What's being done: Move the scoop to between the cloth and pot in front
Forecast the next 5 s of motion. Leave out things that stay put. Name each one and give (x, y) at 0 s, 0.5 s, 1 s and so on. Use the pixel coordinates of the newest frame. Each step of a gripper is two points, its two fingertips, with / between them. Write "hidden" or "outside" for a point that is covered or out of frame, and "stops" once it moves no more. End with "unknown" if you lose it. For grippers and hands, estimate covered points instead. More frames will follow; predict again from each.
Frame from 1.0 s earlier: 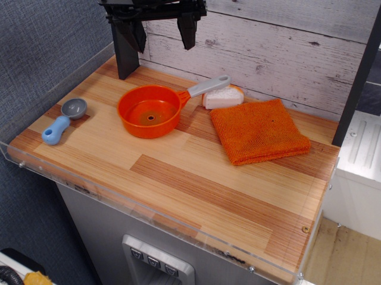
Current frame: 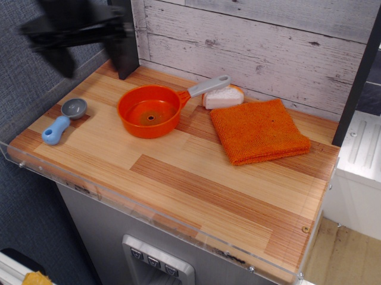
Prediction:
gray scoop with blue handle: (64, 121) (64, 121) (64, 121) (64, 121) (64, 121) (63, 120) (62, 119) (61, 105) (61, 69) (92, 60) (139, 101)
black robot gripper: (69, 77)/(119, 70) (22, 80)/(68, 73) (17, 99)/(58, 96) (26, 117)/(65, 119) (35, 137)/(72, 141) (41, 133)/(67, 137) (45, 131)/(64, 135) (44, 118)/(65, 122) (43, 81)/(66, 84) (74, 75)/(100, 78) (120, 118)/(147, 122)

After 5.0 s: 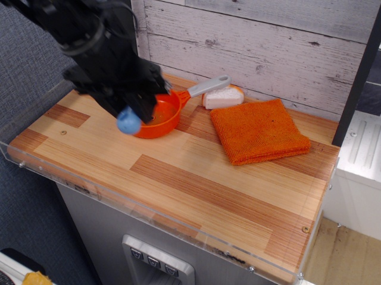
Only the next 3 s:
gray scoop with blue handle: (139, 101) (164, 163) (178, 186) stops
black robot gripper: (120, 118)/(147, 122) (147, 177)/(169, 184) (161, 201)/(182, 208) (148, 192)/(180, 199) (134, 183)/(177, 189) (111, 133)/(158, 131) (85, 87)/(135, 78)

